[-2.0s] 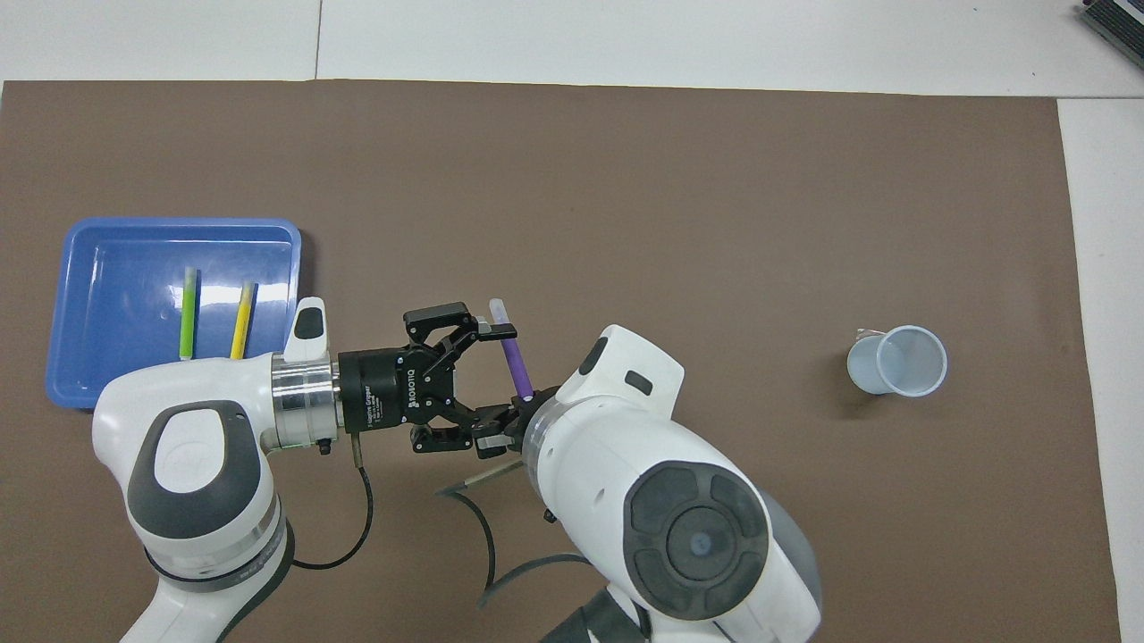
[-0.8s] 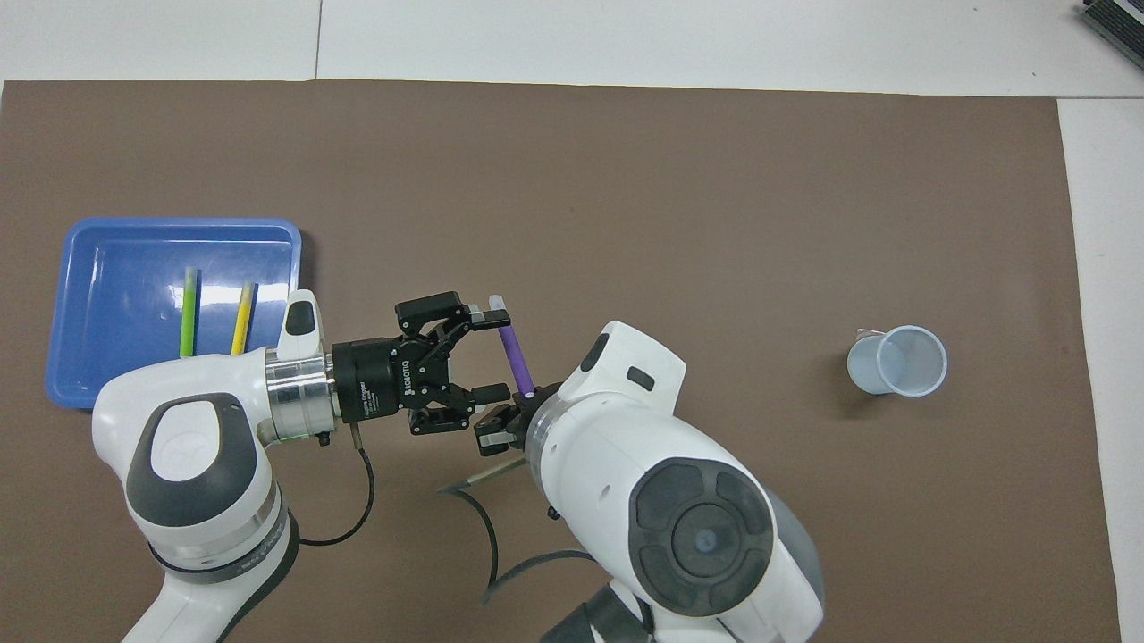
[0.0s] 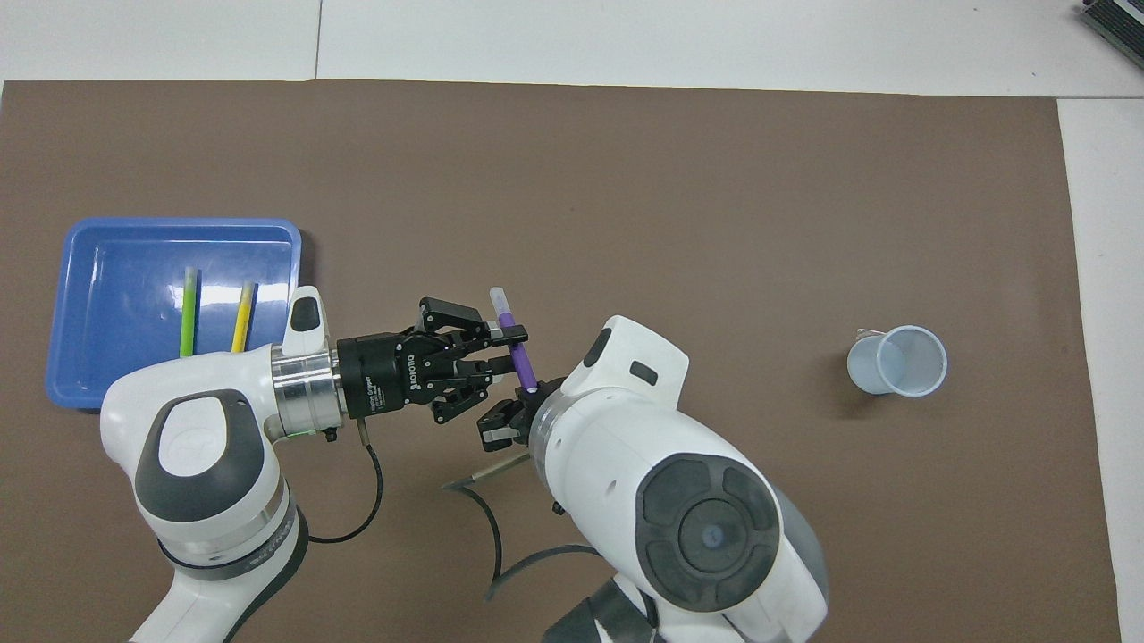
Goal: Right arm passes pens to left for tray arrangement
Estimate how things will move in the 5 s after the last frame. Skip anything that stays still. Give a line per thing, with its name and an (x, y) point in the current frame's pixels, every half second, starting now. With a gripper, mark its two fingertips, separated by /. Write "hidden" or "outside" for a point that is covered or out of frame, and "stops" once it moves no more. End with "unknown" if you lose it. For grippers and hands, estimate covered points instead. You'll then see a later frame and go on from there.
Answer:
purple pen: (515, 339) (517, 341) (518, 334) (514, 349) (498, 373) (423, 393) (303, 377) (157, 332) (100, 309) (123, 307) (140, 314)
robot's left gripper: (523, 327)/(524, 357) (526, 335)/(526, 351) (527, 326)/(527, 340) (529, 343)/(527, 356) (517, 379)/(508, 387) (444, 404)/(431, 407) (322, 397)/(308, 396) (160, 345)/(143, 344) (85, 321)/(70, 320) (133, 315)/(119, 315) (151, 324)/(138, 325)
robot's right gripper: (537, 391)/(523, 396) (539, 384)/(523, 388) (567, 374)/(507, 392) (670, 342)/(586, 359) (813, 350)/(729, 354) (978, 310)/(888, 322) (988, 312)/(900, 325) (997, 327)/(907, 340) (1009, 324)/(918, 335) (1097, 325)/(1002, 324) (1097, 323)/(1002, 322)

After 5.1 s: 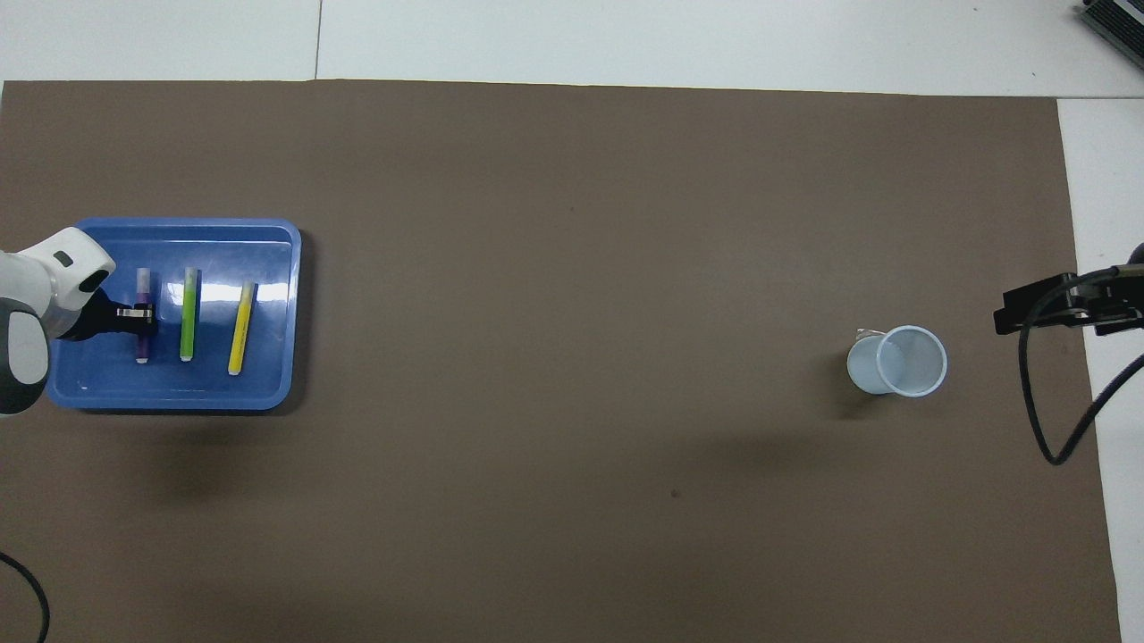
robot's left gripper: (150, 324)/(137, 325) (161, 326)/(131, 328) (176, 323)/(113, 325) (155, 301)/(90, 307) (141, 278)/(69, 288) (126, 265)/(41, 272) (108, 299)/(17, 306) (72, 318)/outside (81, 343)/outside (111, 349)/(10, 353) (101, 349)/outside

